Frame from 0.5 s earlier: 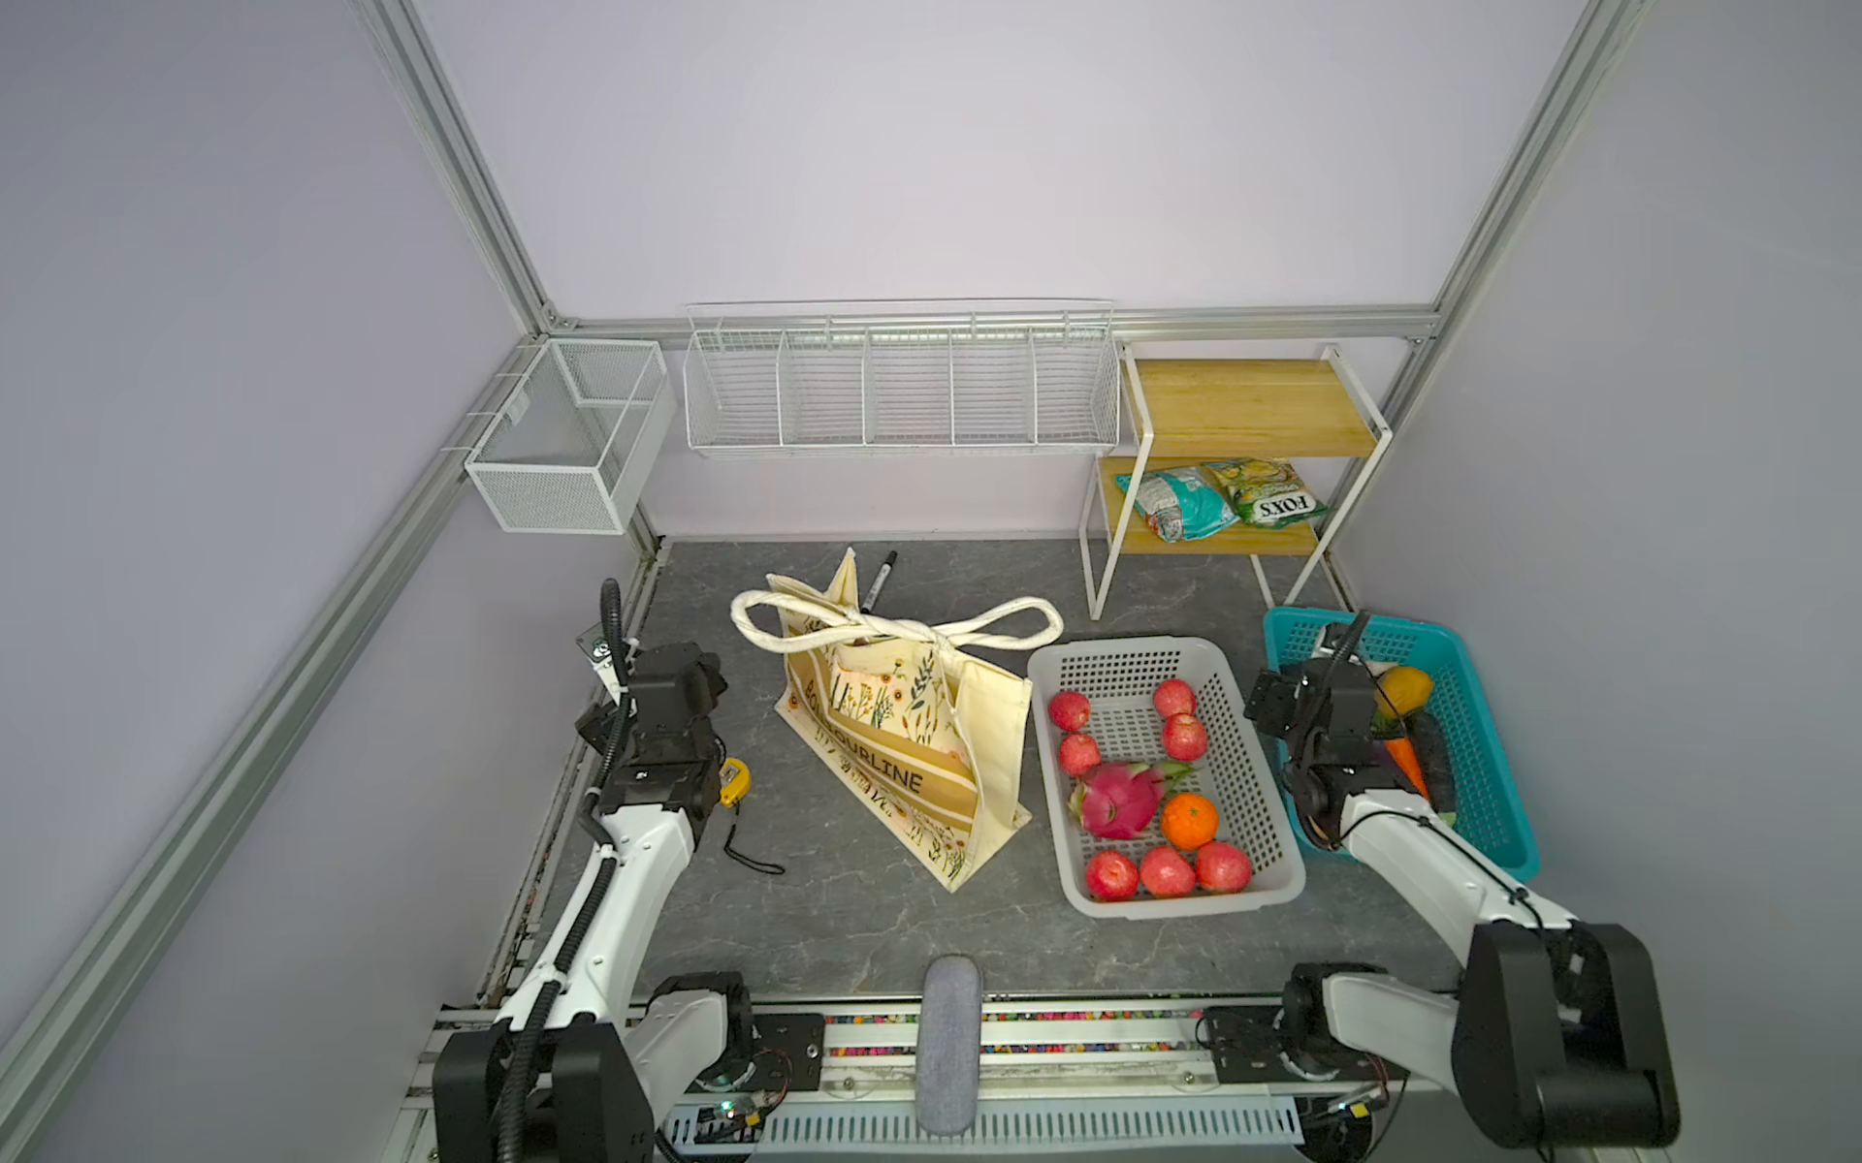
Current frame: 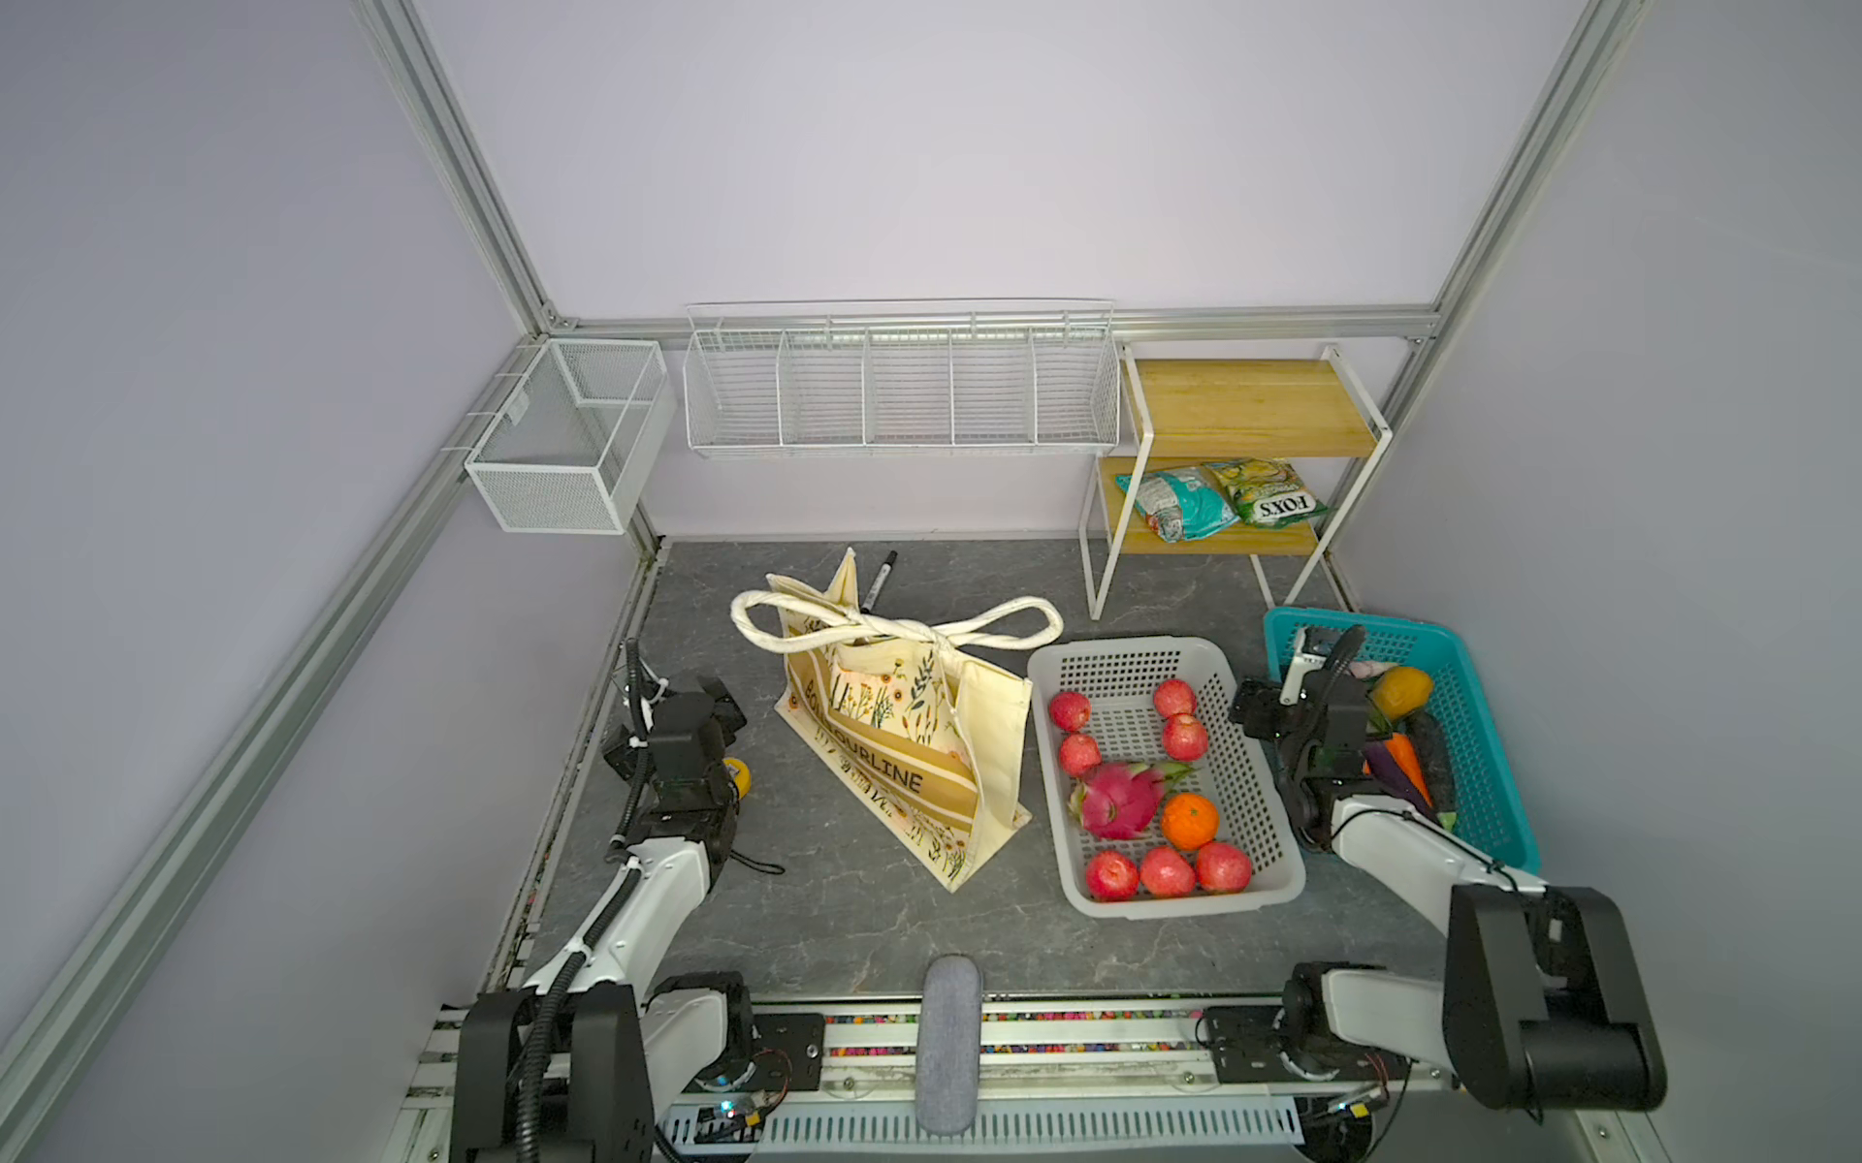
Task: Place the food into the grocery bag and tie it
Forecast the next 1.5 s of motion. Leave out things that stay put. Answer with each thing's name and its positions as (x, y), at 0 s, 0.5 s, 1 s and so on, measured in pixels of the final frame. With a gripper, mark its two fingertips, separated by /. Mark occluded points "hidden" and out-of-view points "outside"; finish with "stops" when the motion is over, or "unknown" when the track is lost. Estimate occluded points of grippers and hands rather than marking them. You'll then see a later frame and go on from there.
robot's left gripper: (627, 726)/(699, 683) (651, 724)/(721, 688) (687, 703)/(759, 681) (685, 692)/(757, 670)

